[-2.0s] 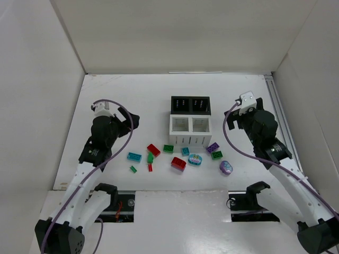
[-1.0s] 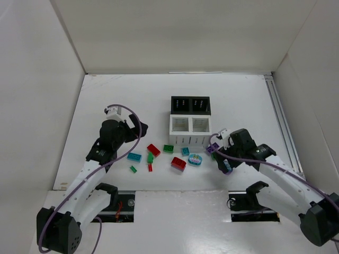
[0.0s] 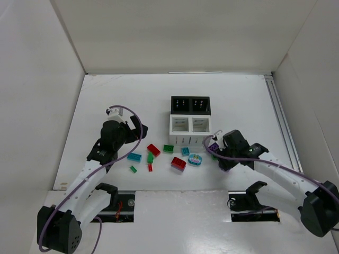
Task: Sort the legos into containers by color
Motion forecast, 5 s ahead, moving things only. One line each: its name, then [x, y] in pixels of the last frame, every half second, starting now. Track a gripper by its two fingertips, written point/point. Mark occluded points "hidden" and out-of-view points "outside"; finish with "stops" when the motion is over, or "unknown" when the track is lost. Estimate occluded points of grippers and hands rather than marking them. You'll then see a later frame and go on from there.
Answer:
purple oval lego: [226, 167] [213, 127] [199, 125] [200, 129] stops
purple rectangular lego: [213, 148] [213, 148] [213, 148] [213, 148] [213, 148] [213, 148] [212, 148] [210, 149] [209, 150] [213, 147] [218, 133]
robot's left gripper: [130, 131]/[147, 127] [132, 133]/[148, 129] [134, 142]/[150, 135] [138, 148]/[155, 142] [141, 146]/[158, 142] [141, 146]/[158, 142] stops
robot's right gripper: [220, 166]/[227, 161] [210, 130]/[216, 123] [196, 128]/[203, 119] [205, 127]/[218, 114] [226, 145]/[235, 141] [216, 147]/[222, 143] [212, 144]/[218, 140] [211, 149]/[216, 145] [213, 148]/[214, 147] [216, 144]/[216, 144] [222, 128]/[222, 128]

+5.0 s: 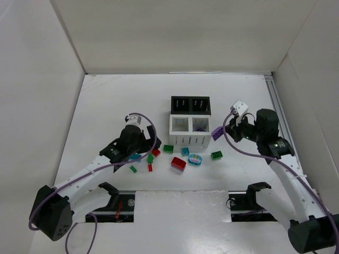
purple rectangular lego: [218, 133] [203, 127] [197, 127] stops
red rounded lego: [179, 164] [179, 164] [179, 164] [179, 164] hidden hidden hidden hidden [186, 140] [186, 136] [183, 134]
light purple lego: [178, 167] [178, 167] [178, 167] hidden hidden hidden hidden hidden [193, 142] [194, 139] [196, 136]
robot's left gripper: [144, 145]/[160, 142] [146, 145]/[162, 142] [148, 147]/[164, 145] [169, 159]/[185, 166] [171, 157]/[188, 165] [171, 160]/[187, 167] [174, 160]/[185, 164] [174, 133]/[185, 136] [181, 136]/[190, 142] [182, 133]/[192, 139] [180, 132]/[190, 136]
robot's right gripper: [222, 128]/[222, 128] [206, 122]/[206, 122] [201, 125]/[210, 115] [212, 134]/[225, 119] [215, 141]/[227, 126] [215, 143]/[227, 127] [216, 146]/[228, 130] [202, 153]/[209, 134] [188, 147]/[192, 125] [185, 144]/[187, 132] [187, 140]/[189, 131]

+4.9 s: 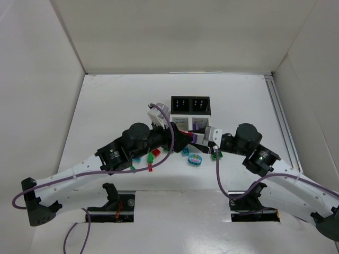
red rounded lego: [186, 135] [168, 129] [165, 122] [164, 120] [164, 120] hidden hidden [180, 129] stops
light purple lego: [194, 138] [204, 127] [201, 124] [198, 125] hidden [203, 129] stops
robot's left gripper: [181, 132]/[191, 136] [162, 127]/[173, 129] [161, 123]/[173, 124] [164, 122]/[175, 123] [164, 122]/[175, 123] [166, 122]/[177, 123] [171, 121]/[183, 122] [169, 121]/[188, 123] [127, 131]/[145, 122] [124, 142]/[140, 130] [122, 142]/[138, 131]
robot's right gripper: [187, 140]/[189, 131] [200, 130]/[203, 123] [198, 128]/[201, 122] [199, 128]/[203, 120] [200, 132]/[209, 115] [218, 125]/[233, 111] [231, 127]/[248, 116] [227, 130]/[244, 118] [181, 162]/[185, 143] [156, 168]/[157, 150] [157, 159]/[159, 142]

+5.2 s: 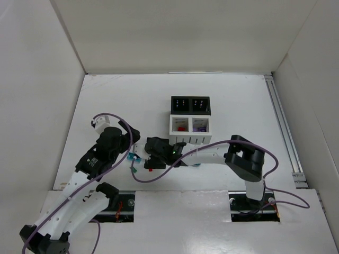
small thin red lego: [150, 168] [150, 168] [150, 168] [150, 168] [150, 168] [150, 168] [151, 167] [155, 163] [158, 160] hidden hidden
robot's left gripper: [123, 143]/[138, 131] [123, 143]/[138, 131] [123, 143]/[139, 132] [130, 134]/[144, 124] [133, 144]/[148, 135] [138, 151]/[154, 143] [147, 164]/[161, 160] [150, 167]/[157, 165] [159, 155]/[161, 154] [176, 115]/[179, 114] [172, 118]/[185, 118]
robot's right gripper: [157, 160]/[159, 143] [154, 152]/[157, 138] [152, 151]/[152, 145] [169, 139]/[170, 132] [178, 126]/[181, 120] [181, 134]/[187, 117] [202, 123]/[214, 106] [211, 128]/[224, 113] [214, 127]/[227, 112] [216, 137]/[229, 123] [216, 150]/[230, 138]

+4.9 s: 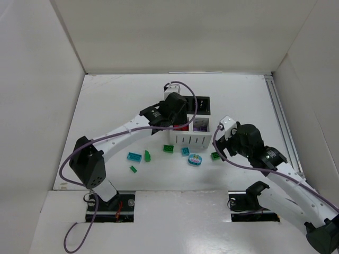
robot's left gripper: [174, 118]/[184, 118] [155, 126]/[175, 124] [148, 135]/[167, 131] [145, 137]/[164, 132] [144, 144]/[162, 139] [155, 150]/[174, 149] [157, 152]/[174, 152] [165, 147]/[173, 148] [174, 150]/[183, 151] [190, 101]/[199, 103] [191, 98]/[208, 103]
robot's right gripper: [216, 149]/[230, 136] [210, 158]/[223, 148] [213, 156]/[221, 152] [221, 140]/[230, 136] [204, 107]/[212, 102] [200, 106]/[215, 95] [214, 111]/[230, 101] [216, 112]/[232, 102] [223, 114]/[241, 105] [232, 117]/[250, 110] [237, 118]/[256, 111]

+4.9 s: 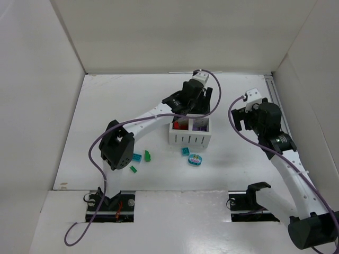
green stepped lego: [147, 156] [147, 156] [147, 156] hidden hidden hidden hidden hidden [198, 110] stops
robot's left gripper: [194, 98]/[207, 102] [178, 110]/[197, 114] [144, 152]/[160, 148] [145, 156]/[157, 153] [151, 153]/[155, 152] [165, 116]/[169, 115] [194, 94]/[198, 94] [191, 99]/[204, 100] [148, 142]/[166, 135] [137, 169]/[148, 157] [138, 174]/[143, 164]
robot's right gripper: [236, 118]/[255, 111] [235, 122]/[254, 113] [233, 128]/[251, 119] [233, 129]/[250, 119] [234, 130]/[251, 120] [236, 129]/[254, 120] [238, 129]/[256, 121] [238, 130]/[256, 122] [236, 130]/[254, 121] [233, 132]/[250, 123] [231, 134]/[247, 123]

